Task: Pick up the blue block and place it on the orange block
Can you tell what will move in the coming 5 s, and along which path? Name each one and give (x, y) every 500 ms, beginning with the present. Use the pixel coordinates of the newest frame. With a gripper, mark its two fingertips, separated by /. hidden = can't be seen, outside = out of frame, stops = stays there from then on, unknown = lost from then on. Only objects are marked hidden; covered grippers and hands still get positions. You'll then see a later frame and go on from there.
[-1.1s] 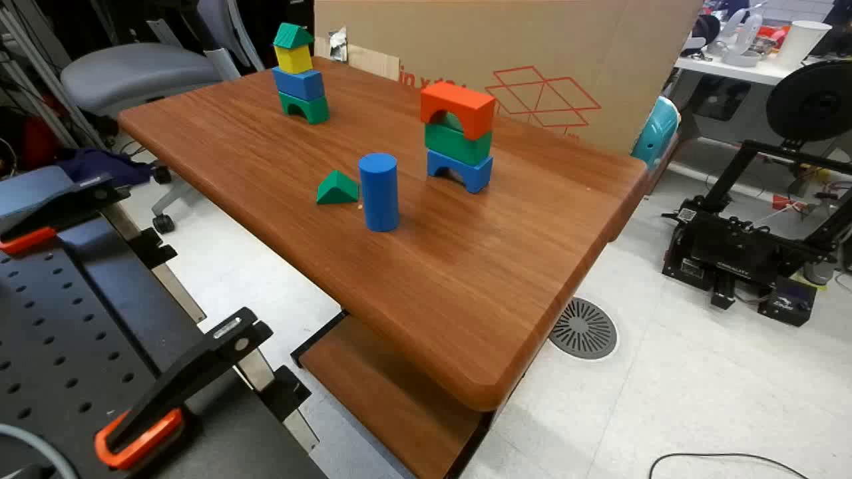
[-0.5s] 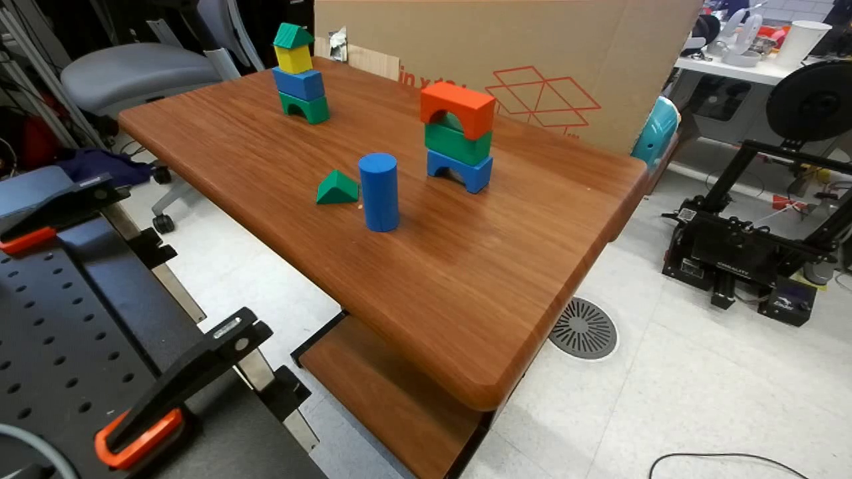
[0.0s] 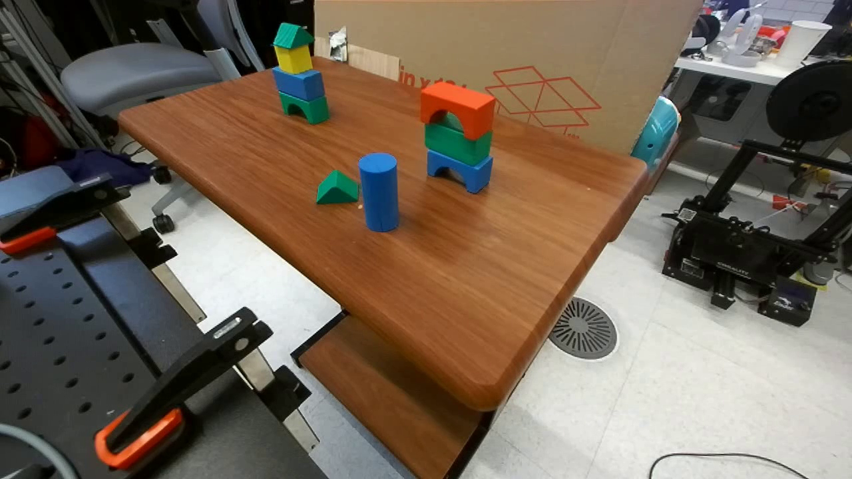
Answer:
blue cylinder block: (379, 192) (379, 192) (379, 192) (379, 192) (379, 192) (379, 192) (379, 192) (382, 192) (387, 192) (391, 133) (424, 54)
black Robotiq gripper: outside outside outside outside outside outside (328, 154)/(414, 197) (344, 163)/(410, 195) (371, 178)/(403, 193) (373, 118)/(411, 134) outside

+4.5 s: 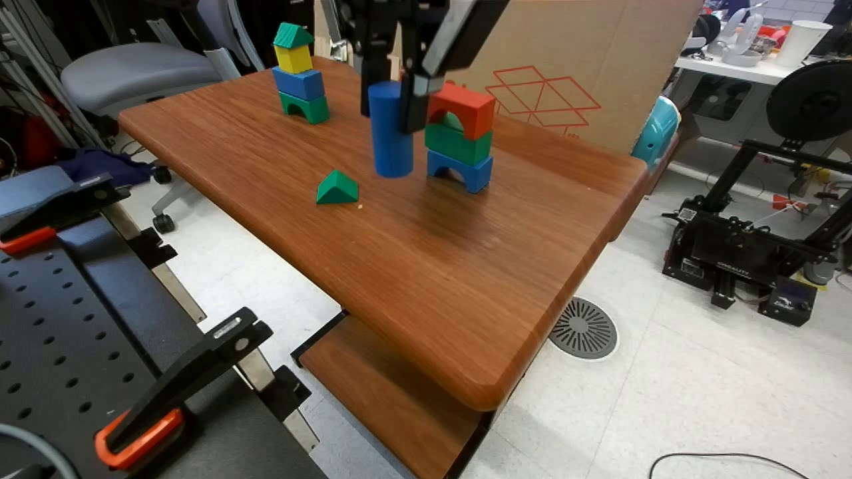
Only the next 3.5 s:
blue cylinder block: (391, 129) (426, 48) (450, 17) (462, 21) (461, 38) (456, 47) stops
black Robotiq gripper: (373, 114)/(411, 130) outside outside (445, 12)/(486, 20) (441, 22)/(481, 30) (433, 27)/(483, 36) (423, 15)/(496, 27) (412, 4)/(509, 18)

